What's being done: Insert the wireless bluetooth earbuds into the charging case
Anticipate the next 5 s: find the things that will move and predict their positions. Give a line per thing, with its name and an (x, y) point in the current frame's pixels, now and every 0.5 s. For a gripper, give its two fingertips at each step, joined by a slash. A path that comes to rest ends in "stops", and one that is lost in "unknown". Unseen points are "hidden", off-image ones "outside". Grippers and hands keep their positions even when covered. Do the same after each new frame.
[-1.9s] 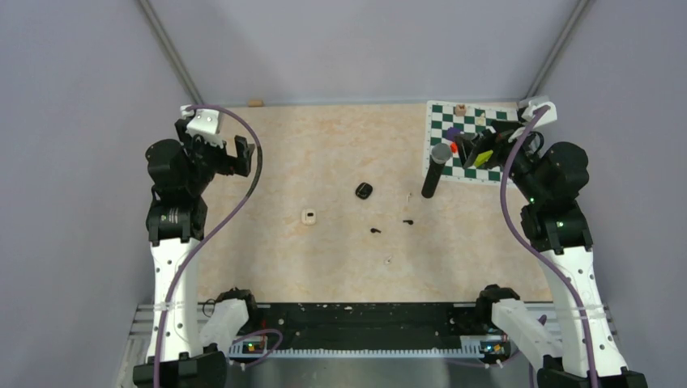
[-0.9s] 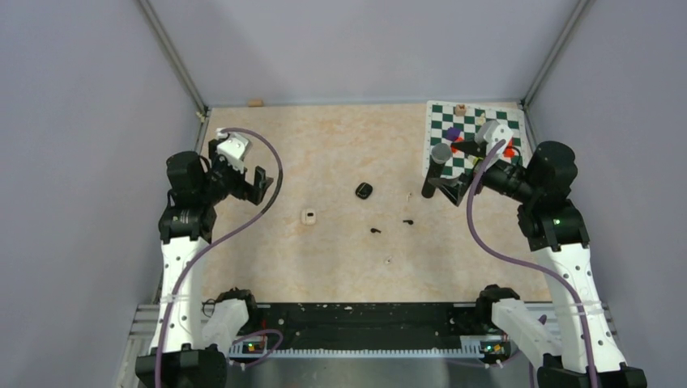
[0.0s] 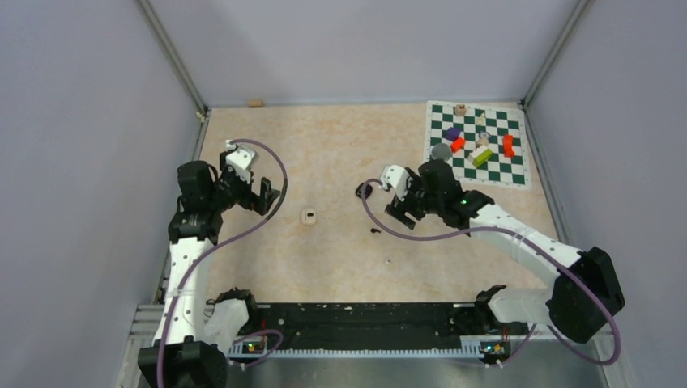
robot's right gripper: (394, 215)/(404, 193) (398, 222)/(407, 202) (377, 187)/(391, 168) (377, 186)/(391, 169) (373, 191)/(385, 173) (359, 202)/(370, 182) (357, 209)/(367, 186) (354, 194)/(367, 173) (354, 192)/(371, 176) (351, 202)/(367, 188) (351, 214)/(364, 199)

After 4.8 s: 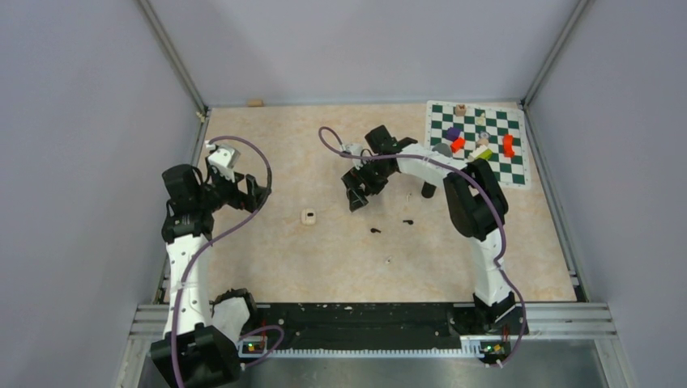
robot's right gripper: (351, 210)/(365, 196) (345, 222)/(357, 206) (344, 203)/(357, 182) (351, 201)/(367, 181) (350, 208)/(363, 189) (351, 206)/(360, 192) (352, 202)/(356, 195) (341, 210)/(354, 193) (338, 213)/(355, 197) (332, 210)/(349, 194) (326, 200)/(343, 185)

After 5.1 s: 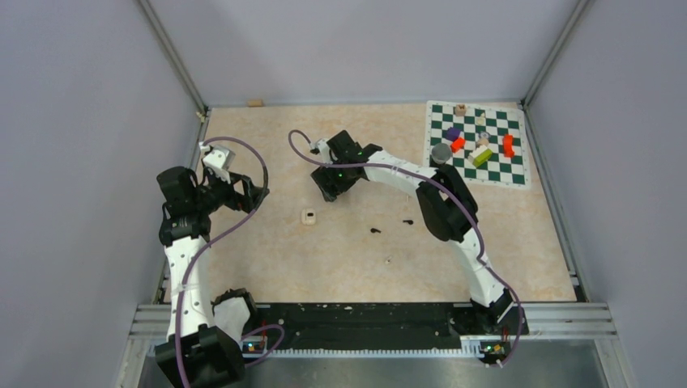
robot's left gripper: (243, 177)/(268, 189) (242, 176)/(268, 189) (242, 176)/(268, 189) (247, 170)/(272, 182) (315, 127)/(331, 144) (358, 162)/(369, 174) (368, 171)/(378, 181) (371, 172)/(379, 180) (379, 180)/(381, 182) (357, 176)/(359, 181) (347, 209)/(348, 215)
robot's right gripper: (326, 200)/(343, 185) (328, 197)/(345, 184) (331, 196)/(341, 188) (347, 198)/(355, 187) (373, 179)/(381, 164) (377, 180)/(385, 165) (377, 180)/(385, 166) (375, 183)/(383, 168) (376, 184)/(385, 169) (380, 182)/(398, 147) (364, 214)/(368, 187)

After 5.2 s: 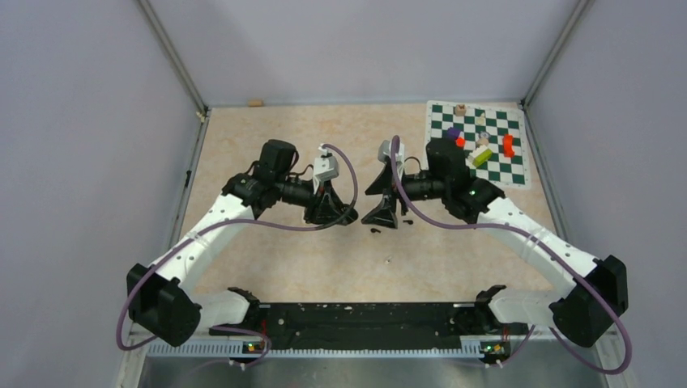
black charging case: (350, 215) (352, 215) (353, 215) (353, 216) (353, 217) (354, 214) (354, 212) (354, 212) (357, 210) (359, 207) (355, 202)
robot's right gripper: (362, 219)/(365, 193) (358, 220)/(362, 198) (357, 220)/(359, 206) (356, 220)/(357, 211) (356, 218)/(357, 212) (358, 212)/(359, 206) (358, 212)/(359, 207) (358, 212)/(359, 206) (361, 208)/(362, 203) (365, 206)/(366, 200) (372, 199)/(377, 185)

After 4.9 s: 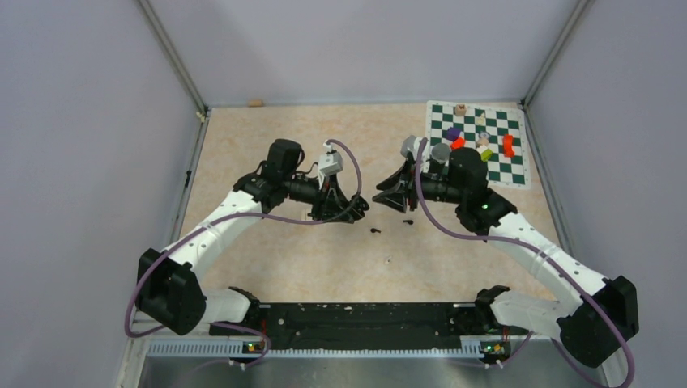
black charging case: (360, 206) (324, 175) (309, 179) (308, 189) (308, 191) (309, 191) (309, 191) (309, 192) (315, 192) (322, 196) (325, 199)
robot's left gripper: (355, 214)/(355, 220) (335, 187)/(336, 194) (308, 194)/(310, 200) (308, 194)/(311, 201) (308, 195)/(311, 203) (309, 196)/(311, 204) (309, 197)/(311, 204) (309, 197)/(311, 204) (315, 197)/(317, 205) (323, 201)/(324, 208) (325, 208)/(326, 214)
robot's right gripper: (373, 197)/(376, 187) (375, 199)/(383, 176) (389, 214)/(397, 198) (408, 224)/(415, 214) (409, 226)/(415, 218) (410, 226)/(416, 219) (410, 226)/(414, 221) (410, 223)/(411, 221) (408, 206)/(410, 204) (391, 185)/(393, 181) (358, 205)/(358, 201)

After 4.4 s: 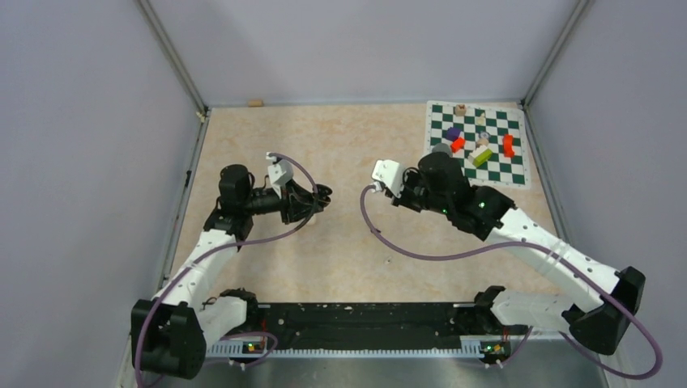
black charging case: (322, 195) (324, 198) (326, 202) (327, 204) (328, 205) (328, 206) (328, 208) (328, 206) (329, 204) (332, 197) (334, 189)
robot's left gripper: (322, 201)/(324, 207) (325, 207)/(326, 214) (326, 209)/(327, 216) (327, 212)/(328, 219) (327, 214)/(328, 221) (327, 214)/(328, 221) (327, 214)/(328, 220) (327, 212)/(328, 219) (327, 210)/(328, 218) (331, 192)/(331, 201) (336, 191)/(336, 199)
robot's right gripper: (395, 190)/(396, 186) (361, 202)/(361, 198) (346, 205)/(345, 202) (343, 201)/(342, 198) (345, 205)/(344, 202) (342, 210)/(341, 207) (340, 213)/(339, 210) (338, 217)/(334, 205) (341, 227)/(335, 192) (367, 194)/(374, 154) (347, 197)/(355, 159)

